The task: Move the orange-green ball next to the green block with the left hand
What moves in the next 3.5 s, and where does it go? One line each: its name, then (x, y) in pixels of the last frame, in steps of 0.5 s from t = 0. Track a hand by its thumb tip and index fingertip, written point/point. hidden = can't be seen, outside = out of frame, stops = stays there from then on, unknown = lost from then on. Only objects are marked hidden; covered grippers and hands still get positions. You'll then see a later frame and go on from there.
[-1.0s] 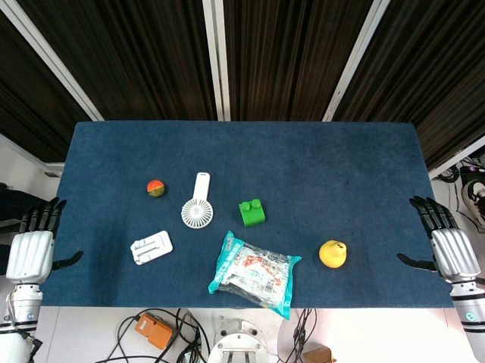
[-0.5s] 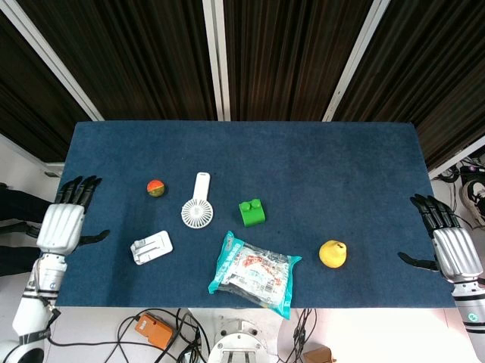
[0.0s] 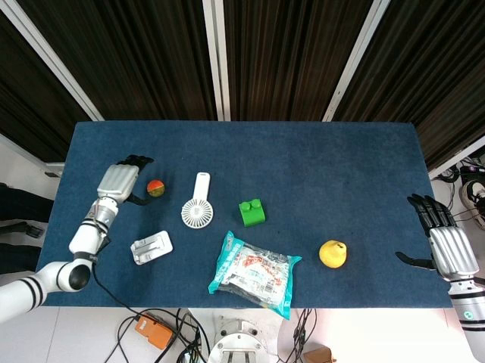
orange-green ball: (155, 188) (155, 188) (161, 185) (189, 178) (219, 174) (224, 173) stops
left hand: (149, 201)/(153, 160) (162, 205)/(167, 173) (167, 197)/(170, 175) (192, 189)/(197, 170) (224, 188)/(233, 163) (235, 190)/(250, 154) (162, 165)/(161, 119) (86, 201)/(69, 154)

